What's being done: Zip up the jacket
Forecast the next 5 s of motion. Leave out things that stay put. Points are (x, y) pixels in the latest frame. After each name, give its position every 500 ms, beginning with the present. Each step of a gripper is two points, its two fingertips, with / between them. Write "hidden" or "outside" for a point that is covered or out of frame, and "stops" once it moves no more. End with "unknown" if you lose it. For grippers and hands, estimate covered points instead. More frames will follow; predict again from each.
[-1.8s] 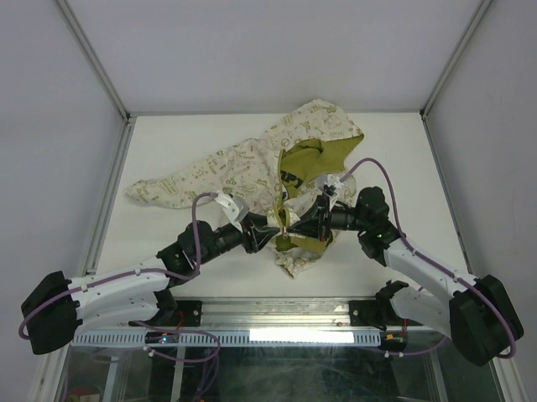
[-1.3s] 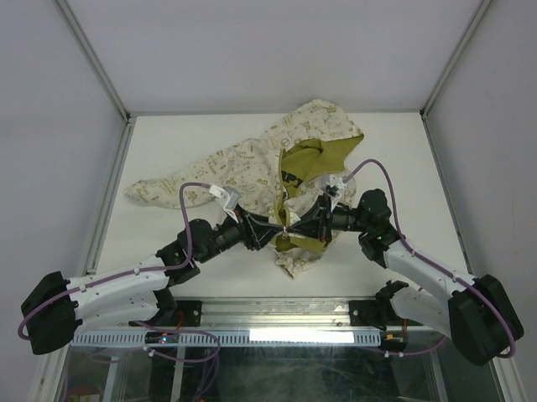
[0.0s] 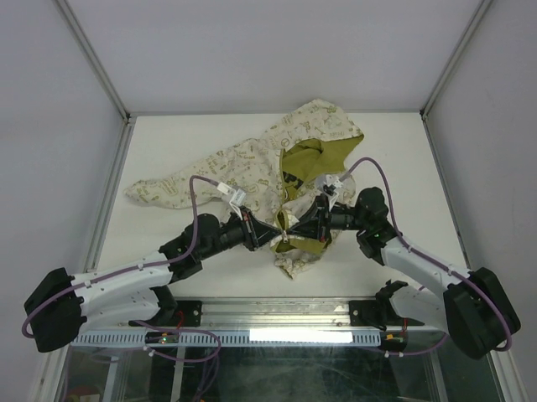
robot's left gripper: (281, 231)/(281, 231) (284, 234)/(285, 235) (280, 233)/(280, 233) (278, 232)/(278, 232) (279, 235)/(279, 235) (280, 236)/(281, 236) (279, 238)/(280, 238) (278, 240)/(278, 240) (278, 240)/(278, 240) (277, 242)/(277, 242) (259, 229)/(268, 231)
robot's right gripper: (285, 230)/(285, 230) (285, 224)/(285, 224) (289, 224)/(292, 215) (287, 240)/(292, 221) (282, 254)/(285, 236) (282, 244)/(284, 234) (283, 244)/(284, 238) (281, 244)/(282, 238) (281, 240)/(281, 240) (281, 234)/(281, 234) (274, 221)/(274, 221)

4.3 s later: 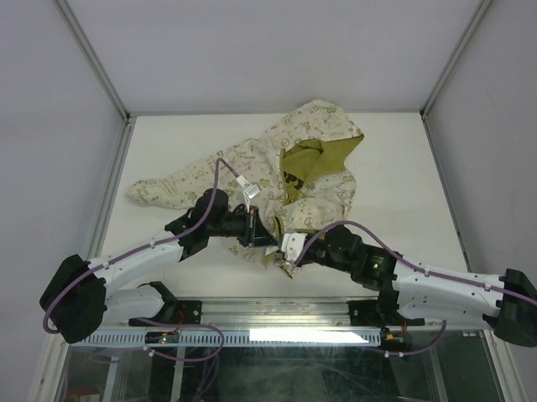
robot's left gripper: (278, 242)/(278, 242) (268, 238)/(273, 239) (248, 230)/(258, 228) (250, 231)/(254, 229) (257, 235)/(257, 235) (259, 232)/(259, 232) (246, 229)/(253, 228) (255, 226)/(260, 221) (251, 218)/(255, 213) (253, 211)/(254, 210) (252, 223)/(252, 223)
robot's right gripper: (282, 237)/(282, 237) (279, 222)/(279, 222) (264, 229)/(264, 229) (257, 227)/(257, 227) (260, 225)/(260, 225) (262, 216)/(262, 216) (262, 209)/(262, 209) (260, 205)/(260, 205) (261, 205)/(261, 205) (261, 205)/(261, 205) (278, 188)/(278, 188)

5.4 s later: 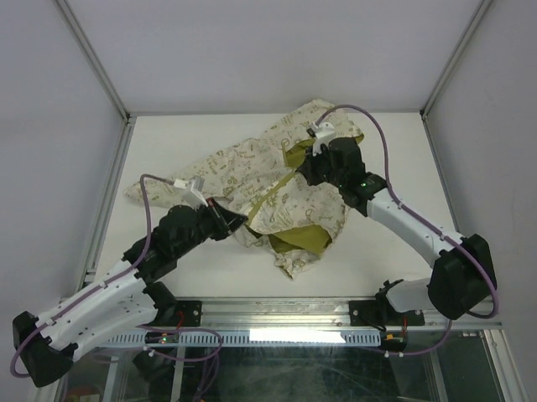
cream patterned jacket with olive lining: (270, 180) (278, 187) (284, 193) (282, 194) (285, 180) (292, 195) (293, 200) (293, 203) (292, 208) (289, 219) (289, 219)
robot's left gripper: (246, 217)/(246, 216) (232, 121)/(232, 121) (227, 195)/(228, 195) (206, 199)/(206, 199) (197, 157)/(198, 157) (192, 157)/(192, 157) (189, 196)/(189, 196) (177, 197)/(178, 197) (167, 203)/(172, 201) (141, 198)/(168, 195) (141, 198)/(170, 192)
robot's right gripper: (300, 167)/(300, 167) (327, 108)/(327, 108) (314, 184)/(314, 184) (327, 162)/(327, 162) (371, 120)/(371, 120) (373, 144)/(373, 144) (370, 180)/(370, 180) (390, 178)/(390, 178) (395, 177)/(404, 178) (396, 189)/(431, 195) (404, 194)/(439, 202)

